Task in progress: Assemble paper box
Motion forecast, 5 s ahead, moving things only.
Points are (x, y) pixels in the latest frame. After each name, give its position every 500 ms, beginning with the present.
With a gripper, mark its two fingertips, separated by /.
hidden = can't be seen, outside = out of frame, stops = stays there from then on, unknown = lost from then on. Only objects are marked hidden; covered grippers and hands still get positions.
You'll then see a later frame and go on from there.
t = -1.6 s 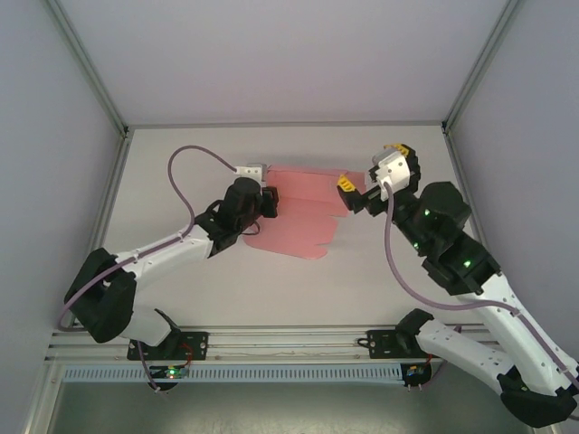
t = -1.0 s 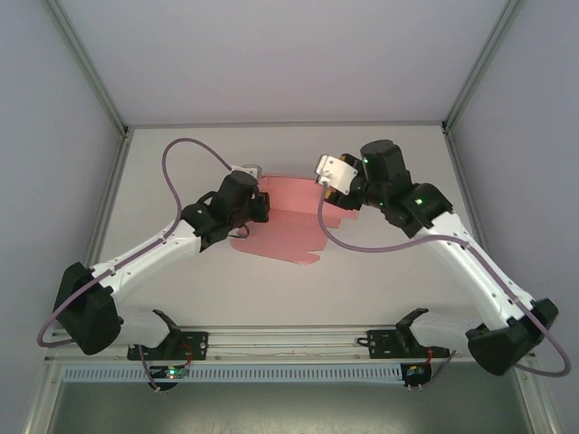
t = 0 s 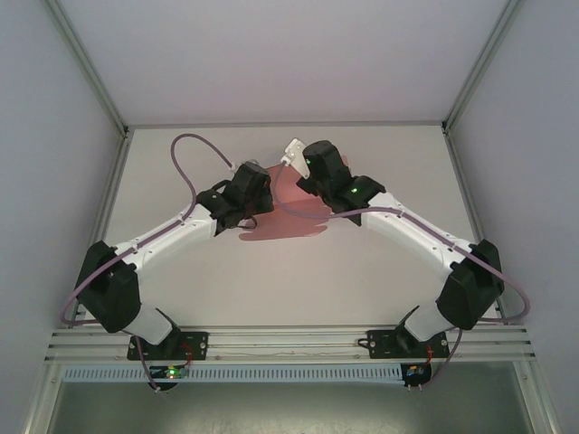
pink paper box: (287, 199) (286, 202) (285, 204) (284, 205) (281, 204) (273, 195) (273, 198) (273, 207) stops
robot's left gripper: (265, 196)/(266, 195) (263, 189)/(263, 189) (258, 195)/(259, 195) (261, 194)/(262, 194) (261, 195)/(261, 195) (250, 185)/(251, 185) (253, 191)/(254, 191) (257, 192)/(258, 192) (255, 186)/(256, 186) (253, 193)/(254, 193) (252, 193)/(252, 193)
robot's right gripper: (309, 161)/(310, 159) (303, 169)/(320, 158) (333, 161)/(364, 147) (305, 178)/(329, 161) (315, 183)/(345, 166) (337, 214)/(366, 201) (323, 201)/(350, 187) (302, 200)/(328, 186) (310, 191)/(340, 179) (375, 167)/(403, 168) (322, 194)/(334, 187)

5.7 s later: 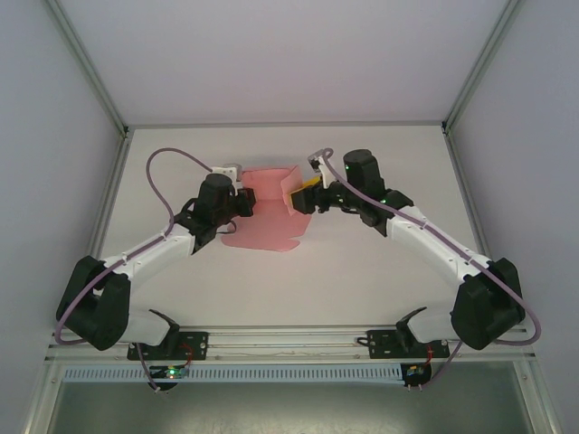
pink paper box: (268, 207) (270, 205) (277, 200) (286, 192) (286, 187) (282, 194) (282, 199) (287, 193) (300, 181) (302, 184) (300, 191)
robot's right gripper: (288, 196)/(300, 186) (288, 190)/(297, 184) (301, 177)/(302, 177) (313, 166)/(314, 166) (303, 163)/(311, 160) (313, 161)/(337, 150) (304, 180)/(322, 168) (301, 168)/(308, 164) (311, 156)/(311, 156) (307, 159)/(307, 159) (306, 151)/(316, 147)

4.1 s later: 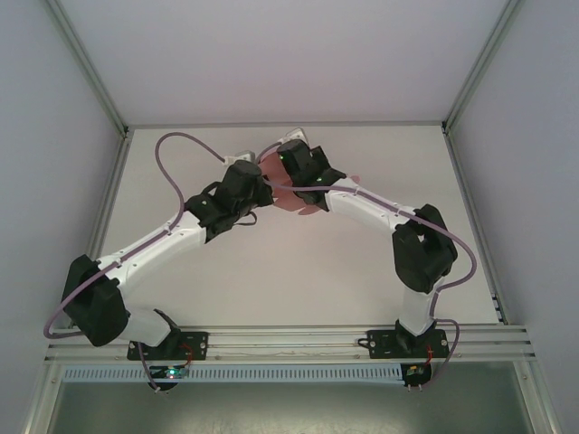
pink paper box: (303, 178) (301, 185) (300, 192) (298, 197) (299, 197) (300, 196) (300, 197) (301, 201) (301, 205) stops
robot's right gripper: (314, 153)/(314, 152) (306, 159)/(306, 159) (308, 153)/(320, 147) (319, 163)/(333, 155) (326, 171)/(348, 155) (312, 177)/(326, 167) (312, 174)/(329, 163) (322, 174)/(337, 160) (355, 160)/(363, 156) (332, 174)/(334, 171) (327, 179)/(328, 173)

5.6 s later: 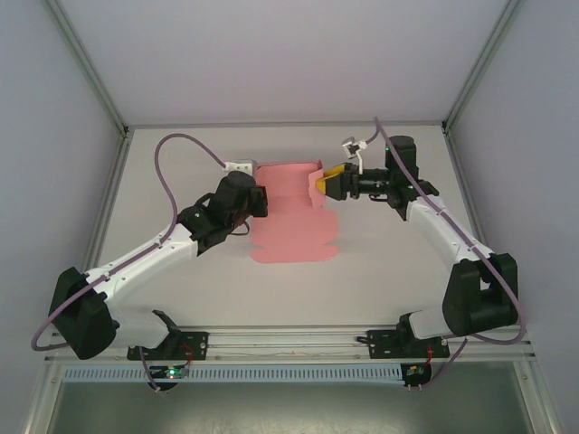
pink paper box: (291, 211) (295, 206) (303, 200) (321, 191) (322, 192) (322, 194) (324, 195) (328, 195) (331, 195) (324, 208) (310, 231)
robot's left gripper: (262, 189)/(263, 189) (260, 194)/(260, 194) (266, 190)/(267, 190) (287, 189)/(288, 189) (287, 187)/(288, 187) (281, 186)/(281, 186) (285, 187)/(285, 187) (290, 184)/(291, 184) (293, 184)/(294, 184) (291, 184)/(292, 184) (287, 196)/(288, 196)
robot's right gripper: (316, 184)/(321, 176) (305, 182)/(312, 179) (317, 170)/(317, 170) (334, 160)/(334, 160) (316, 156)/(325, 156) (317, 168)/(323, 165) (325, 170)/(327, 169) (342, 164)/(343, 164) (341, 167)/(343, 167) (333, 164)/(348, 161) (345, 164)/(373, 155)

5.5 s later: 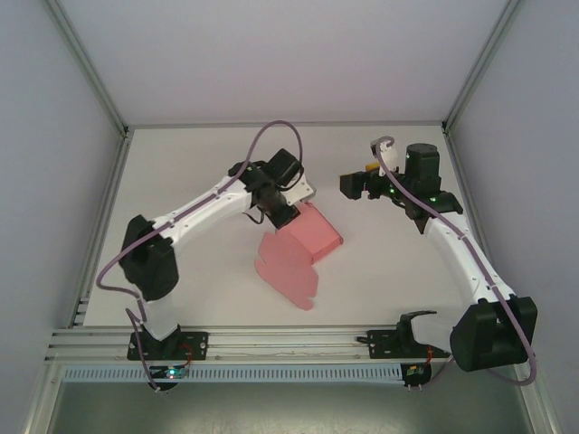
pink paper box: (296, 253) (276, 242) (276, 230) (283, 229) (288, 231) (293, 232) (302, 235) (298, 232) (291, 213) (276, 184) (275, 194)
robot's left gripper: (289, 216)/(290, 216) (275, 215)/(275, 216) (276, 208)/(278, 212) (278, 202)/(285, 214) (278, 167)/(298, 183) (219, 226)/(240, 223) (223, 232)/(245, 226) (215, 234)/(245, 227) (208, 227)/(238, 218) (245, 194)/(268, 183) (259, 183)/(277, 174)
robot's right gripper: (340, 177)/(364, 167) (339, 197)/(363, 196) (340, 199)/(364, 199) (343, 200)/(367, 201) (342, 201)/(365, 202) (299, 203)/(316, 194) (304, 212)/(304, 194) (302, 221)/(301, 214) (313, 200)/(313, 199) (292, 171)/(293, 171) (282, 170)/(282, 169)

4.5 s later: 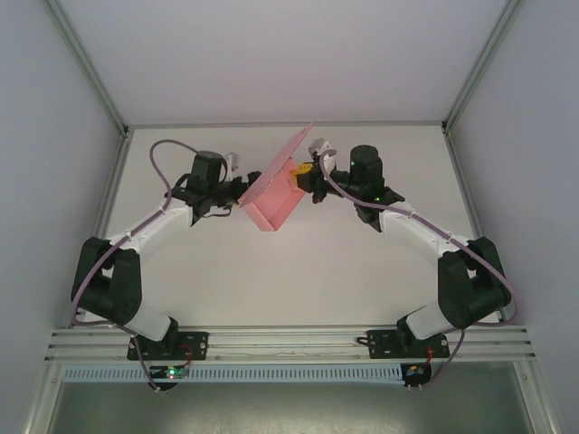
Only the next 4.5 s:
pink paper box: (276, 184) (275, 194) (274, 205) (272, 215) (273, 208) (274, 201) (282, 194) (289, 194) (298, 201) (304, 210)
robot's left gripper: (246, 193)/(268, 183) (259, 183)/(277, 174) (244, 191)/(267, 182) (228, 183)/(252, 176) (246, 184)/(266, 178) (256, 179)/(276, 172) (267, 174)/(287, 166) (270, 169)/(295, 166) (240, 178)/(271, 174) (207, 188)/(238, 182)
robot's right gripper: (292, 172)/(292, 171) (282, 169)/(282, 169) (275, 176)/(276, 175) (285, 196)/(285, 196) (284, 193)/(284, 193) (284, 188)/(284, 188) (291, 181)/(291, 181) (297, 183)/(297, 183) (312, 194)/(312, 194) (326, 230)/(328, 230)

